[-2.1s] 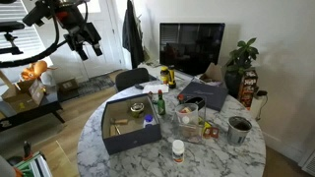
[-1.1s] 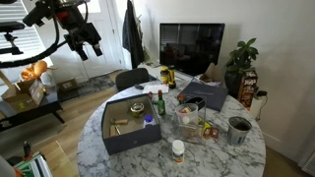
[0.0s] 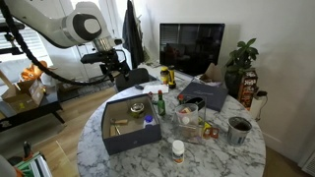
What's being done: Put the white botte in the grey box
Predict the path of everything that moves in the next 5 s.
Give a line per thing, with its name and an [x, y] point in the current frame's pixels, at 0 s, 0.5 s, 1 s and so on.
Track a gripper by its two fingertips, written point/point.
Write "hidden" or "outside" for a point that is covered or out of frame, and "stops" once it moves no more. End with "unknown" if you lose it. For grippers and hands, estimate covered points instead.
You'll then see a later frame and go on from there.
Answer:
gripper: [128, 80]/[114, 81] [145, 93]/[132, 89] [155, 111]/[142, 102] [166, 121]/[154, 110] [175, 147]/[164, 130] [177, 152]/[165, 135] [182, 152]/[168, 137] [186, 159]/[171, 146] [186, 158]/[171, 145] [188, 161]/[173, 148] [184, 157]/[174, 150]

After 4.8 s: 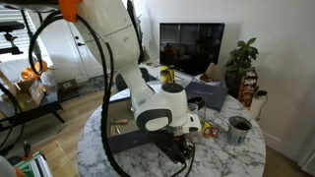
white bottle: hidden hidden [163, 129] [139, 98] [118, 102] [119, 107] [123, 114] [126, 115] [131, 113] [136, 116] [137, 116]
gripper: [185, 160]/[173, 149] [184, 157]/[174, 150] [175, 139]/[164, 134] [143, 102]/[132, 98] [121, 109]/[110, 104] [127, 108]/[116, 106] [130, 117]/[120, 117] [132, 115]/[122, 116] [137, 113]/[128, 115] [141, 115]/[132, 117] [142, 115]/[133, 117]

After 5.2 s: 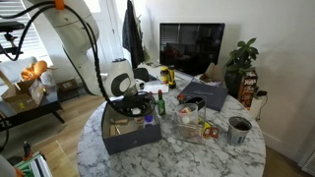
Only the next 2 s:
gripper: [143, 115]/[134, 116] [142, 114]/[133, 115] [141, 113]/[131, 114] [141, 107]/[127, 110] [131, 89]/[117, 94]

